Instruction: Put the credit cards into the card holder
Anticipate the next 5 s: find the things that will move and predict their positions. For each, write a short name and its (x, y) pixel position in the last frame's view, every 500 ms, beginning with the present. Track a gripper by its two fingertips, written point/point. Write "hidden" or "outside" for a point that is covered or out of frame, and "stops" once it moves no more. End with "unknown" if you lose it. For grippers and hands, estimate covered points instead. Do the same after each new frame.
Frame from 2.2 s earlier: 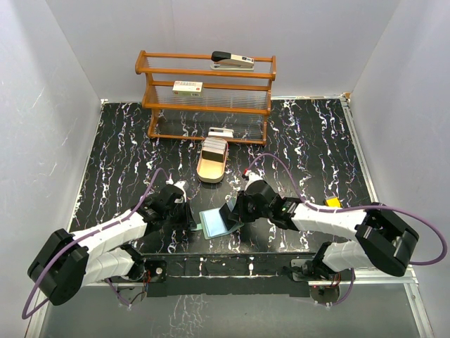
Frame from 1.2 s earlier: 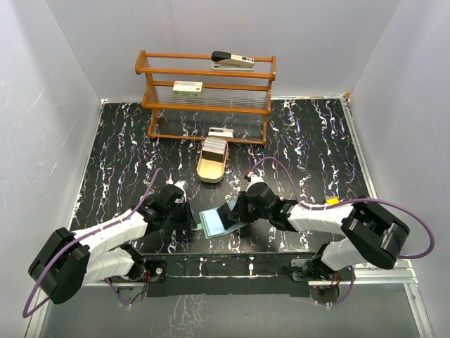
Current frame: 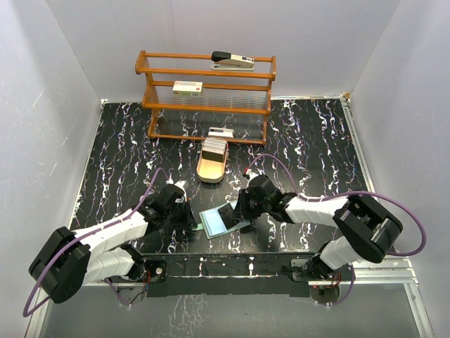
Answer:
black credit card: (228, 216) (227, 217) (226, 217) (225, 218) (223, 219) (220, 220) (218, 221) (217, 221) stops
robot's right gripper: (232, 217)/(234, 217) (229, 217)/(231, 217) (227, 218)/(229, 218) (230, 217)/(237, 217) (227, 217)/(236, 217) (219, 220)/(227, 219) (215, 221)/(222, 220) (215, 209)/(224, 206) (213, 164)/(224, 158) (208, 153)/(219, 142) (210, 159)/(221, 146)

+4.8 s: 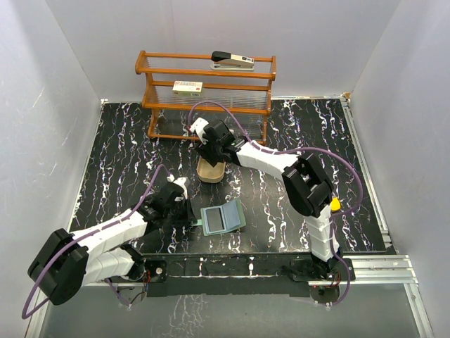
black credit card: hidden hidden hidden hidden hidden hidden (214, 156) (217, 166) (216, 180) (217, 183) (218, 191)
robot's left gripper: (195, 220)/(196, 220) (195, 220)/(196, 220) (195, 220)/(196, 220) (195, 220)/(196, 220) (195, 220)/(196, 220) (195, 220)/(196, 220) (191, 218)/(198, 217) (195, 202)/(206, 200) (204, 185)/(212, 182) (208, 178)/(208, 178) (211, 186)/(211, 186)
robot's right gripper: (210, 158)/(220, 146) (211, 159)/(221, 146) (214, 154)/(221, 145) (215, 153)/(219, 147) (214, 151)/(217, 147) (214, 151)/(215, 150) (212, 152)/(213, 151) (220, 163)/(221, 162) (221, 182)/(222, 182) (221, 185)/(222, 185) (224, 193)/(225, 193)

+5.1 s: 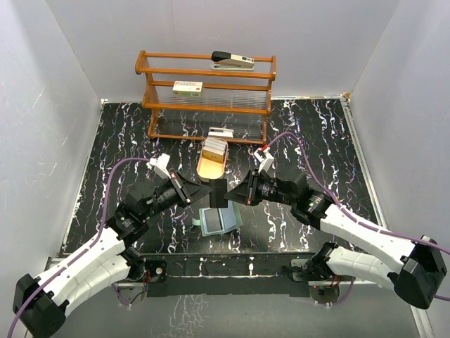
black credit card: (218, 193) (217, 194) (215, 198) (212, 204) (211, 209) (212, 214) (215, 217) (217, 221) (218, 221) (219, 218) (222, 216)
robot's left gripper: (211, 188)/(212, 188) (211, 187)/(211, 186) (209, 191)/(210, 191) (207, 197)/(207, 197) (205, 205)/(205, 205) (206, 207)/(206, 206) (210, 210)/(210, 210) (213, 215)/(214, 215) (213, 215)/(214, 215) (215, 212)/(216, 212) (217, 211)/(218, 211)
robot's right gripper: (224, 196)/(225, 196) (223, 197)/(223, 197) (224, 198)/(228, 198) (231, 201)/(240, 201) (231, 202)/(237, 201) (226, 204)/(230, 203) (238, 215)/(241, 214) stops

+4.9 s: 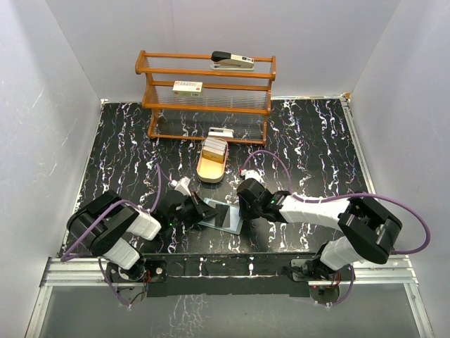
robot's left gripper: (217, 211)/(218, 211) (216, 213)/(217, 213) (221, 212)/(222, 212) (216, 212)/(223, 209) (221, 214)/(225, 212) (221, 213)/(229, 210) (199, 202)/(209, 198) (193, 207)/(203, 202) (197, 207)/(205, 202) (198, 210)/(207, 204) (200, 211)/(208, 206)
robot's right gripper: (240, 214)/(242, 213) (239, 212)/(242, 212) (237, 210)/(240, 209) (233, 205)/(238, 204) (236, 215)/(240, 215) (237, 213)/(240, 212) (230, 207)/(235, 206) (215, 209)/(220, 209) (216, 215)/(217, 215) stops

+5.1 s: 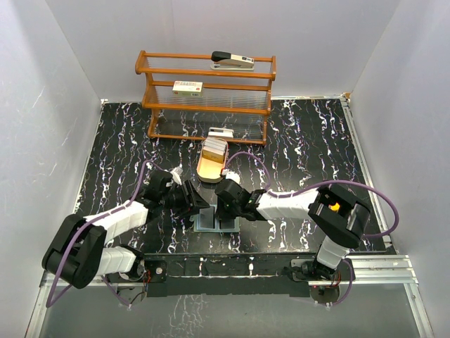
black credit card: (207, 218) (210, 216) (214, 216) (219, 217) (224, 217) stops
robot's left gripper: (201, 210)/(209, 205) (206, 208)/(212, 203) (212, 212)/(219, 207) (217, 209)/(225, 205) (210, 210)/(218, 206) (198, 210)/(207, 207) (183, 187)/(194, 183) (184, 208)/(193, 202) (185, 214)/(193, 208) stops
robot's right gripper: (216, 215)/(217, 215) (215, 215)/(218, 215) (216, 212)/(221, 212) (223, 209)/(233, 207) (229, 203)/(241, 201) (223, 204)/(236, 202) (215, 180)/(230, 175) (206, 160)/(221, 149) (208, 160)/(219, 147) (214, 156)/(223, 146) (214, 154)/(221, 146)

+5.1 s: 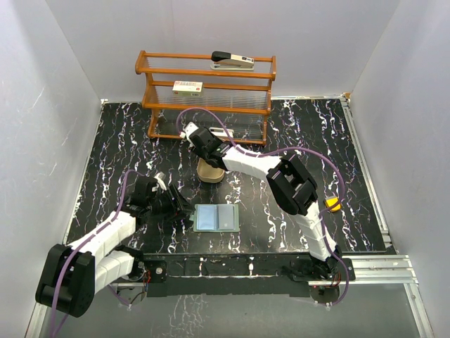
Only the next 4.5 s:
orange credit card: hidden hidden hidden (217, 157) (223, 176) (225, 201) (224, 212) (224, 213) (222, 215) (220, 215)
robot's left gripper: (186, 214)/(194, 208) (186, 216)/(194, 210) (187, 218)/(195, 212) (187, 218)/(195, 212) (189, 219)/(194, 215) (191, 220)/(193, 219) stops
robot's right gripper: (214, 153)/(220, 145) (214, 151)/(217, 148) (214, 149)/(216, 147) (219, 147)/(220, 146) (225, 177)/(227, 177) (226, 202)/(227, 202) (227, 209)/(228, 209) (227, 211)/(230, 212) (226, 214)/(227, 214) (223, 214)/(225, 214)

